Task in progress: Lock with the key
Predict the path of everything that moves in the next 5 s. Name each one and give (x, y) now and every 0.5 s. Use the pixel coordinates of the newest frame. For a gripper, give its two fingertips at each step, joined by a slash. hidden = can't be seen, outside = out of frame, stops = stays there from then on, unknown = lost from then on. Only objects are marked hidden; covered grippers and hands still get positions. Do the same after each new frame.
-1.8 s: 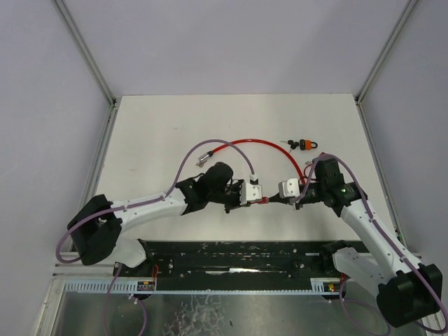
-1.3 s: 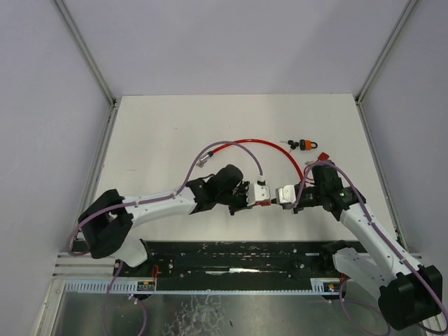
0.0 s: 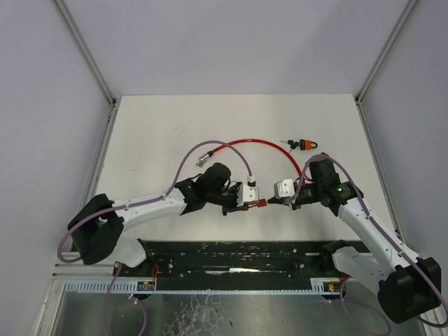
small red loop padlock: (254, 204) (247, 212) (242, 203) (209, 180) (175, 157) (173, 163) (173, 168) stops
tiny padlock keys: (270, 201) (271, 204) (276, 192) (279, 186) (282, 179) (282, 179) (281, 178) (277, 176) stops
robot's left gripper: (249, 210)/(249, 211) (242, 215)/(242, 216) (240, 208)/(241, 208) (221, 174)/(222, 175) (180, 156)/(181, 155) (167, 167)/(177, 151) (167, 176)/(176, 164) (220, 199)/(231, 203) (258, 189)/(272, 200) (272, 175)/(285, 183) (277, 174)/(283, 178)
robot's right gripper: (268, 201)/(268, 201) (273, 202)/(273, 202) (279, 192)/(279, 192) (283, 183)/(283, 183) (285, 179)/(285, 179) (285, 179)/(285, 179) (284, 179)/(284, 179) (279, 174)/(279, 174) stops

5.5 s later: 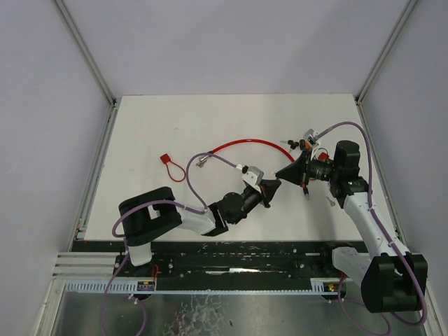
tiny padlock keys: (276, 176) (271, 179) (243, 176) (199, 168) (183, 167) (180, 160) stops
robot's left gripper: (279, 180)/(279, 181) (273, 182)/(273, 183) (252, 185)/(252, 185) (194, 166)/(195, 166) (180, 166)/(180, 165) (174, 169)/(178, 165) (185, 163)/(198, 158) (199, 136)/(217, 134) (199, 145)/(216, 148) (202, 155)/(213, 158) (205, 155)/(210, 156)

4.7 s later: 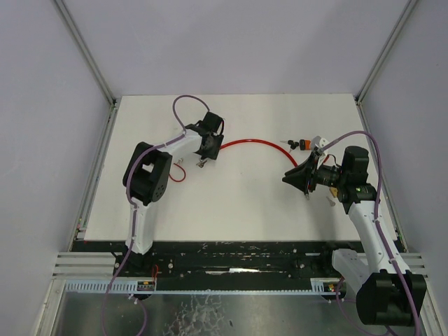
long red cable lock: (257, 155) (257, 154) (256, 161) (255, 169) stops
robot's left gripper: (203, 155)/(212, 157) (206, 155)/(211, 157) (205, 164)/(210, 165) (205, 184)/(210, 184) (205, 191)/(213, 192) (206, 174)/(222, 178) (210, 177)/(218, 179) (214, 178)/(215, 178) (216, 166)/(217, 167) (216, 169)/(217, 170) (217, 172)/(219, 172)
robot's right gripper: (283, 178)/(285, 174) (283, 178)/(285, 173) (283, 178)/(285, 174) (282, 179)/(284, 174) (282, 179)/(284, 174) (282, 179)/(284, 174) (283, 179)/(284, 174) (282, 180)/(284, 175) (279, 175)/(279, 166) (270, 170)/(267, 161) (274, 163)/(275, 148)

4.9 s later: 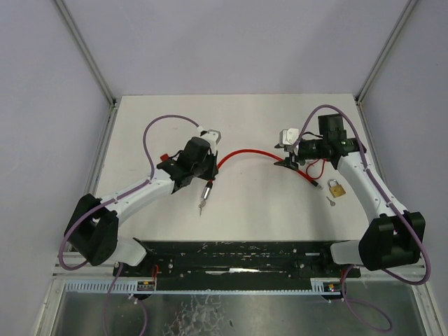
long red cable lock: (254, 169) (254, 170) (255, 170) (257, 170) (264, 165) (272, 159) (271, 159) (270, 153) (275, 124) (281, 111) (265, 126)
single silver key: (330, 201) (330, 201) (330, 201) (330, 201) (331, 202) (331, 202) (315, 218) (300, 232) stops
robot's left gripper: (217, 172)/(219, 172) (216, 174)/(217, 175) (220, 174)/(221, 174) (223, 172)/(224, 173) (222, 168)/(226, 170) (197, 153)/(211, 163) (204, 162)/(213, 182) (230, 134)/(243, 156) (230, 112)/(245, 134) (232, 85)/(242, 103) (242, 90)/(247, 106)
robot's right gripper: (274, 164)/(275, 148) (273, 168)/(277, 148) (257, 170)/(255, 151) (233, 165)/(230, 153) (230, 162)/(229, 160) (249, 143)/(248, 141) (259, 130)/(260, 127) (256, 128)/(257, 126) (265, 86)/(265, 84) (266, 92)/(265, 91) (249, 114)/(249, 113)

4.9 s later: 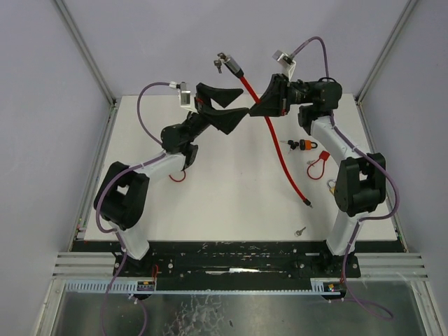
long red cable lock: (266, 125) (262, 132) (260, 134) (259, 136) (253, 136) (247, 135) (244, 135) (249, 136) (253, 139) (256, 142) (260, 144)
robot's left gripper: (241, 89)/(247, 106) (245, 94)/(247, 105) (247, 99)/(247, 100) (244, 101)/(245, 103) (231, 95)/(232, 96) (228, 98)/(230, 99) (228, 101)/(229, 103) (232, 106)/(233, 107) (233, 108)/(235, 109) (242, 113)/(244, 114) (246, 117)/(248, 118)
robot's right gripper: (250, 112)/(250, 111) (244, 120)/(243, 119) (241, 123)/(240, 122) (244, 128)/(238, 119) (255, 121)/(250, 111) (254, 107)/(257, 101) (268, 141)/(278, 125) (273, 146)/(286, 130) (276, 138)/(288, 121) (276, 120)/(285, 102) (277, 126)/(284, 118)

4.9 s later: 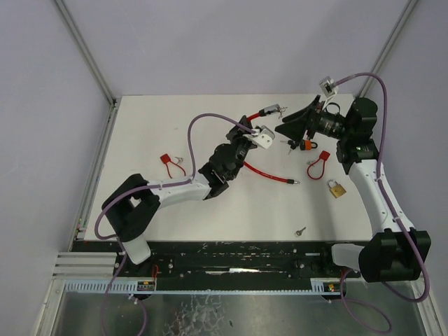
long red cable lock: (260, 144) (264, 143) (269, 143) (273, 144) (274, 145) (274, 147) (274, 148) (272, 151) (261, 147) (251, 144) (246, 145)
second red loop padlock: (318, 165) (318, 165) (319, 165) (319, 165) (320, 164) (320, 164) (321, 164) (321, 164) (316, 165) (308, 166) (298, 168)
robot's left gripper: (246, 117)/(248, 118) (251, 115)/(253, 116) (263, 119)/(264, 120) (267, 122)/(269, 123) (265, 122)/(276, 131) (249, 105)/(263, 126) (266, 130)/(267, 145) (270, 143)/(269, 147) (259, 141)/(258, 143) (245, 138)/(245, 140) (238, 142)/(238, 144)
robot's right gripper: (276, 127)/(283, 119) (280, 124)/(283, 122) (286, 113)/(288, 114) (289, 112)/(291, 113) (291, 112)/(293, 112) (290, 113)/(292, 113) (286, 118)/(288, 116) (279, 122)/(280, 120) (275, 128)/(278, 120) (275, 154)/(277, 131) (277, 157)/(281, 136)

